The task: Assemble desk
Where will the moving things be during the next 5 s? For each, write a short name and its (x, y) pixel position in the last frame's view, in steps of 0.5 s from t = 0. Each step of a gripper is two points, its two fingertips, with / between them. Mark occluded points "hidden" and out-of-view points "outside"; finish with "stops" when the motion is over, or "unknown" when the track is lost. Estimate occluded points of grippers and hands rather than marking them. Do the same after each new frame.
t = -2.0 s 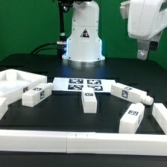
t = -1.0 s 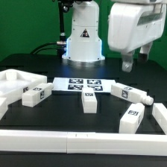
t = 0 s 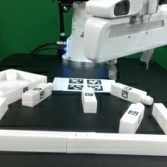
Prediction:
white square desk leg: (132, 118) (132, 118) (132, 118) (132, 118) (132, 118) (137, 102) (147, 77) (155, 77) (162, 76) (163, 83) (161, 89)
gripper: (117, 78)/(139, 70) (117, 88)/(148, 83) (116, 95)/(147, 92) (119, 114)/(149, 113) (118, 120)/(146, 118) (125, 119)/(137, 117) (139, 79)/(151, 78) (145, 79)/(157, 78) (161, 78)/outside (161, 84)/outside (157, 90)/(166, 90)

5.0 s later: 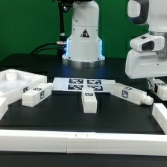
white square desk leg: (161, 89) (155, 89) (148, 89) stops
white square desk leg: (89, 100) (89, 100) (89, 100) (89, 100) (89, 100) (89, 100) (89, 100) (89, 98) (90, 89) (91, 85) (90, 87)
gripper: (157, 90)/(166, 90) (150, 91)/(159, 91) (143, 91)/(152, 90) (133, 81)/(153, 79) (108, 73)/(129, 70) (102, 76)/(124, 73) (75, 93)/(98, 90) (79, 96)/(97, 94) (84, 92)/(94, 91) (84, 81)/(94, 81) (83, 85)/(92, 84)

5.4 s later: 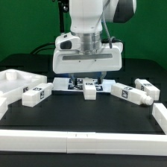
gripper: (79, 85)/(96, 84) (77, 85)/(98, 83) (72, 68)/(94, 65) (63, 59)/(87, 56) (44, 66)/(66, 65) (40, 66)/(63, 65) (18, 65)/(39, 64) (4, 63)/(23, 64) outside/(7, 67) outside/(5, 82) outside

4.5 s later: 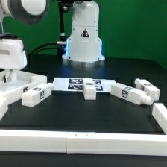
white square desk leg: (38, 94) (38, 94) (38, 94) (39, 95) (41, 95) (41, 95) (41, 95) (41, 95) (42, 95) stops
white desk top with corner sockets: (12, 86) (12, 86) (13, 86) (13, 76) (15, 83) (16, 86) (16, 86) (16, 86) (17, 86) (19, 87) (18, 73)
gripper: outside/(5, 82) outside outside outside (6, 53)/(7, 53) (2, 55)/(10, 55) outside/(3, 68) outside/(3, 83) outside/(2, 83) outside outside

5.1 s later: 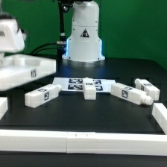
white desk top with corner sockets: (18, 70) (28, 66) (47, 91) (53, 95) (79, 111) (93, 104) (104, 113) (116, 121) stops
gripper: outside (14, 57)/(15, 57) (33, 75)/(34, 76) (47, 78)/(48, 79) (79, 91)/(79, 92) (94, 87)/(94, 88) (105, 94)/(105, 96) (114, 105)/(115, 107) (115, 106)/(115, 108) (122, 89)/(128, 100) (133, 77)/(148, 89)

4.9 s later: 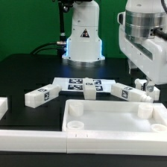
gripper: (135, 76)/(147, 89) (140, 79)/(164, 88) (142, 80)/outside (154, 82)/outside (154, 82)/outside (150, 77)/outside (142, 78)/(165, 81) (140, 82)/(163, 84) (143, 81)/(166, 83) (145, 87)/(166, 90) (142, 87)/(164, 92)

